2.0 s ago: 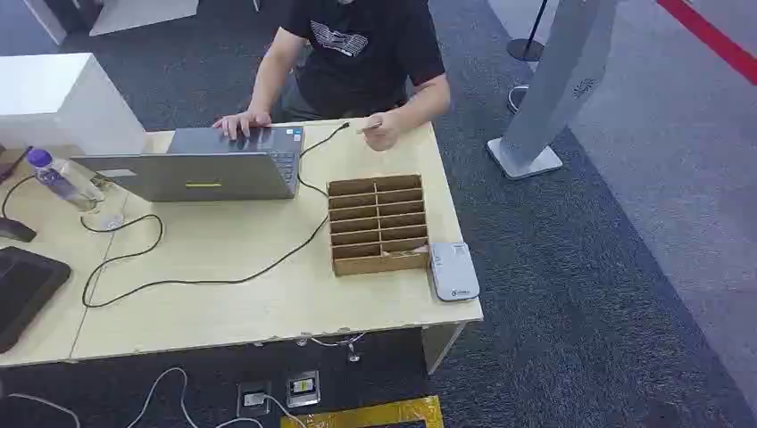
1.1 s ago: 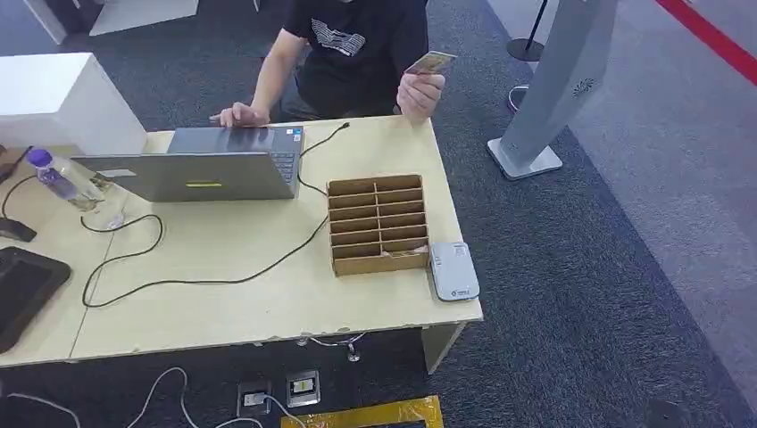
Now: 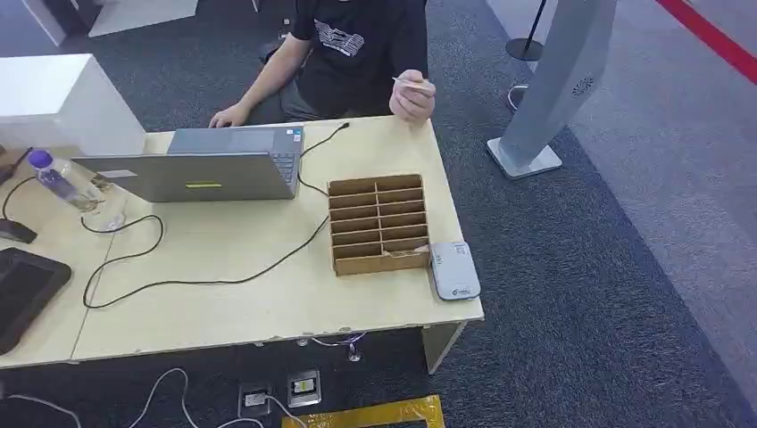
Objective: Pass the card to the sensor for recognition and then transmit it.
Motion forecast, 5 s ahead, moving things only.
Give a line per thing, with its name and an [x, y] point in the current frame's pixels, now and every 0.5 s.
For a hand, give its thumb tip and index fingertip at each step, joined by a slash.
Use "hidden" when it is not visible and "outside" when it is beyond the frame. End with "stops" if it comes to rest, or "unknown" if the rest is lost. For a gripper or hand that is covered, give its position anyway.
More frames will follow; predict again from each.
tan printed card: [410, 83] [378, 76] [383, 73] [387, 70] [393, 75] [400, 81] [431, 100] [480, 129] [509, 141] [510, 127] [517, 132]
human hand on the right: [409, 76]/[423, 89] [387, 67]/[389, 78] [391, 64]/[394, 75] [396, 61]/[399, 72] [400, 66]/[405, 78] [403, 71]/[411, 84] [431, 91]/[441, 102] [476, 120]/[487, 128] [497, 131]/[506, 140] [482, 117]/[486, 128] [372, 70]/[371, 80]
five-fingered robot hand: outside outside outside outside outside [561, 104]/[545, 48] [548, 113]/[531, 58] [527, 127]/[507, 73] [514, 133]/[496, 87] [513, 125]/[504, 97] [519, 132]/[514, 112]

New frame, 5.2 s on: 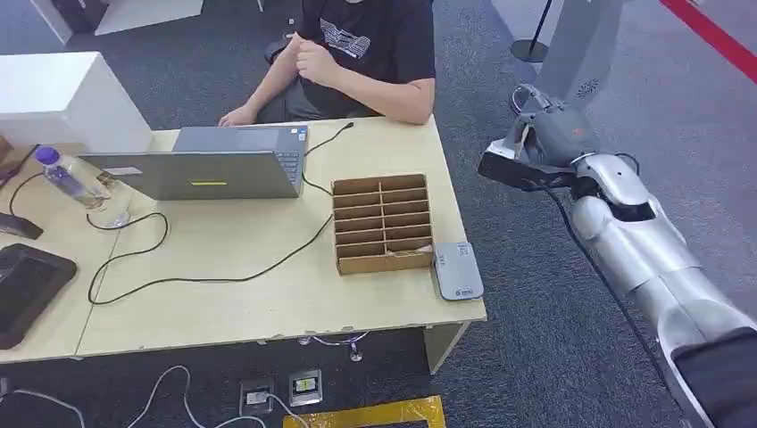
tan printed card: [522, 138] [503, 189] [487, 228] [483, 234] [469, 251] [469, 223] [472, 182] [476, 141] [444, 132] [402, 132] [393, 132]
human hand on the left: [242, 123]/[228, 125] [251, 118]/[238, 123] [258, 115]/[246, 125] [262, 121]/[251, 135] [264, 122]/[258, 138] [264, 121]/[257, 135] [262, 121]/[255, 132] [261, 121]/[252, 128] [260, 120]/[250, 125] stops
human hand on the right: [303, 43]/[299, 52] [308, 81]/[304, 90] [312, 110]/[307, 117] [312, 110]/[307, 117] [311, 110]/[307, 117] [309, 101]/[305, 108] [308, 89]/[303, 97] [306, 78]/[301, 86] [338, 94]/[328, 103] [380, 117]/[363, 126] [392, 121]/[380, 133]
five-fingered robot hand: [523, 138]/[518, 118] [505, 190]/[501, 170] [491, 230]/[487, 210] [487, 236]/[483, 218] [474, 254]/[467, 239] [474, 224]/[467, 208] [477, 182]/[471, 163] [481, 140]/[476, 118] [448, 130]/[443, 108] [407, 129]/[401, 108] [402, 144]/[397, 113]

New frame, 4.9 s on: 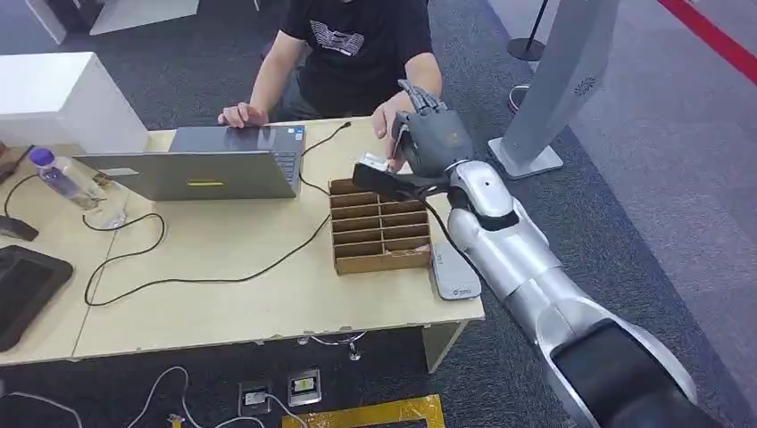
tan printed card: [396, 138] [355, 113] [325, 102] stops
human hand on the left: [260, 118]/[246, 122] [260, 119]/[247, 125] [263, 121]/[252, 135] [265, 122]/[254, 140] [265, 122]/[253, 138] stops
human hand on the right: [393, 125]/[380, 135] [360, 105]/[358, 117] [331, 95]/[335, 105] stops
five-fingered robot hand: [402, 137]/[397, 116] [409, 161]/[403, 110] [438, 184]/[435, 125] [454, 225]/[456, 160] [455, 271]/[462, 205] [450, 298]/[458, 233] [427, 290]/[431, 227] [419, 283]/[419, 220] [412, 279]/[405, 216] [401, 280]/[389, 221] [399, 281]/[384, 222]

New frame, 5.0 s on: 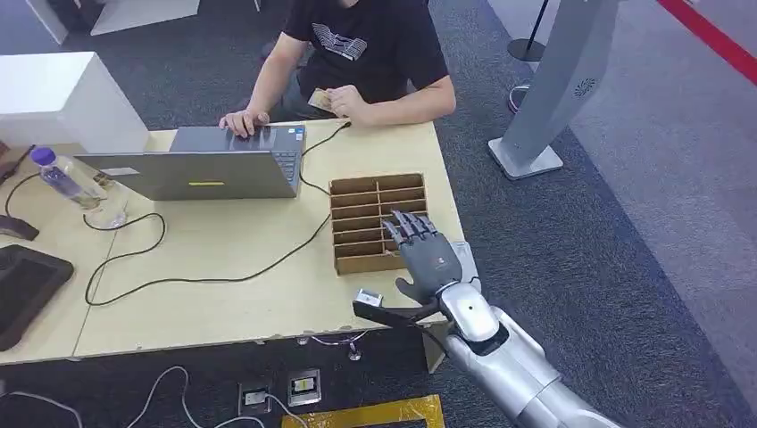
tan printed card: [323, 100] [327, 107] [336, 123] [350, 150] stops
human hand on the left: [261, 122]/[252, 134] [250, 117]/[237, 121] [234, 113]/[219, 117] [227, 120]/[216, 123] stops
human hand on the right: [328, 92]/[331, 103] [328, 98]/[334, 109] [334, 112]/[339, 124] [348, 138]/[346, 151] [342, 142]/[344, 155] [340, 145]/[343, 158] [339, 145]/[342, 158] [339, 144]/[340, 157] [340, 141]/[339, 154] [352, 121]/[355, 133] [388, 84]/[410, 102]
five-fingered robot hand: [399, 281]/[384, 222] [394, 279]/[379, 220] [392, 283]/[375, 224] [393, 284]/[377, 225] [398, 282]/[384, 224] [398, 284]/[385, 227] [400, 275]/[389, 233] [401, 262]/[394, 241] [404, 234]/[397, 218] [420, 137]/[413, 121] [425, 125]/[418, 104]

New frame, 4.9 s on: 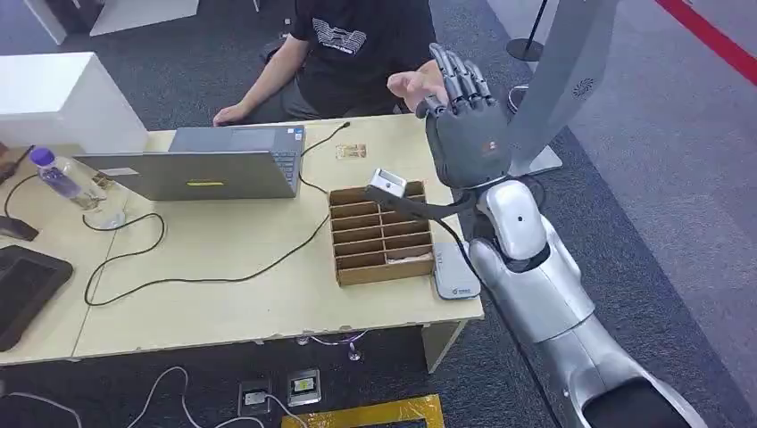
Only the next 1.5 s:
human hand on the right: [390, 83]/[414, 102] [378, 86]/[393, 104] [365, 90]/[371, 105] [357, 92]/[358, 106]
five-fingered robot hand: [427, 123]/[420, 106] [417, 134]/[408, 96] [406, 145]/[396, 86] [400, 151]/[389, 80]

